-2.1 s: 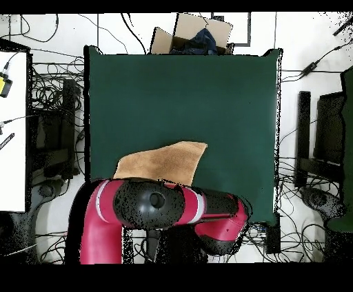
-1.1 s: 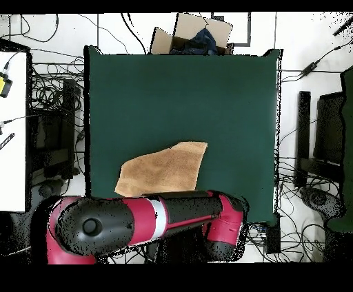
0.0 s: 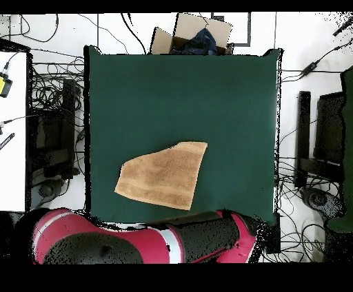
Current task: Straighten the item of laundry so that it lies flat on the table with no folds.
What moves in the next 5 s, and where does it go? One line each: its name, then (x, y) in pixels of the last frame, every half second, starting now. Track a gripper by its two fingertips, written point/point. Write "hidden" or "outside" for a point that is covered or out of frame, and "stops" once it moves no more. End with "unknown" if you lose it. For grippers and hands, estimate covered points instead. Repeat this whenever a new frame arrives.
gripper: (211, 214)/(221, 210) (212, 219)/(223, 219) (198, 213)/(209, 214) (183, 207)/(193, 208) (172, 210)/(182, 212) (170, 215)/(180, 217) (169, 215)/(179, 218) (169, 215)/(179, 217) (168, 215)/(177, 218) (170, 222)/(179, 225) (174, 218)/(184, 221)

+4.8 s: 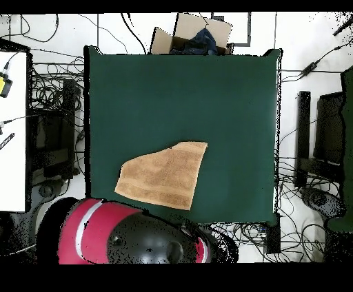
gripper: (172, 219)/(181, 222) (177, 215)/(187, 219) (178, 216)/(187, 219) (174, 215)/(183, 218) (163, 212)/(173, 213) (167, 217)/(178, 218) (172, 213)/(183, 214) (171, 206)/(182, 207) (176, 208)/(187, 210) (188, 213)/(199, 214) (196, 211)/(206, 211)

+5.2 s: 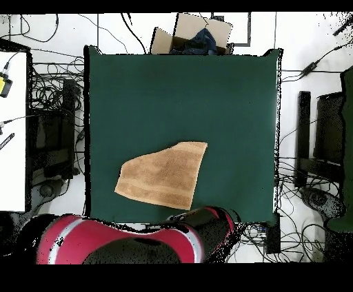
gripper: (196, 212)/(207, 211) (202, 207)/(212, 209) (198, 199)/(207, 203) (185, 191)/(195, 194) (162, 189)/(173, 191) (148, 193)/(159, 193) (153, 189)/(163, 189) (160, 182)/(170, 182) (170, 183)/(180, 184) (176, 190)/(186, 189) (177, 192)/(187, 190)

